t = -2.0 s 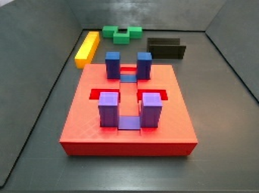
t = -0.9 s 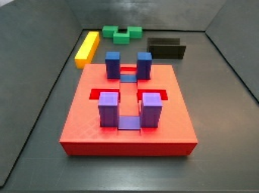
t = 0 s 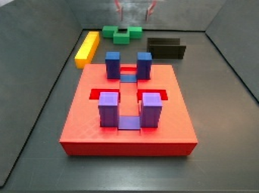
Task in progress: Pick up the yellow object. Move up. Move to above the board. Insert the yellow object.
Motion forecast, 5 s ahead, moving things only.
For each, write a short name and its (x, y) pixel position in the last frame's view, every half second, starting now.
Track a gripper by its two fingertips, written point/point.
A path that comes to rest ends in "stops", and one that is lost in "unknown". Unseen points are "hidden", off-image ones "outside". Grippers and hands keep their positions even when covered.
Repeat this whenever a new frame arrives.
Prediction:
yellow bar: (88, 49) (88, 49) (88, 49) (88, 49) (88, 49) (90, 49) (91, 48) (91, 47) (91, 47) (90, 42) (89, 28)
gripper: (146, 20)/(122, 19) (131, 30)/(107, 27) (114, 36)/(90, 33) (107, 38)/(84, 37) (103, 45)/(80, 45) (103, 50)/(81, 49) (96, 50)/(86, 49) (97, 49)/(87, 48) (96, 48)/(86, 48) (97, 43)/(86, 43) (93, 18)/(81, 18)

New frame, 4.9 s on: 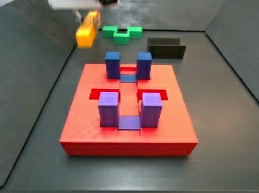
yellow bar: (89, 28) hidden hidden hidden hidden hidden hidden hidden (153, 37) (129, 60) (130, 65)
gripper: (95, 30)/(84, 30) outside outside outside outside outside outside (165, 12)/(140, 12) (161, 37)/(139, 36) (139, 60)/(118, 59) (139, 65)/(119, 64)

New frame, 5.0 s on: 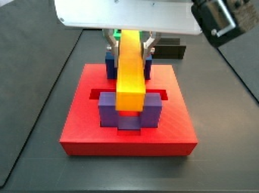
yellow bar: (130, 65) (129, 71) (133, 72) (132, 75) (130, 76) (131, 82) (131, 86) (131, 88) (131, 91) (131, 97) (131, 99)
gripper: (139, 65)/(119, 64) (137, 70)/(117, 69) (141, 70)/(121, 70) (139, 73)/(120, 72) (138, 74)/(119, 72) (137, 77)/(118, 75) (139, 83)/(120, 81) (137, 84)/(119, 83) (138, 85)/(120, 84) (138, 93)/(121, 92) (138, 95)/(120, 94)

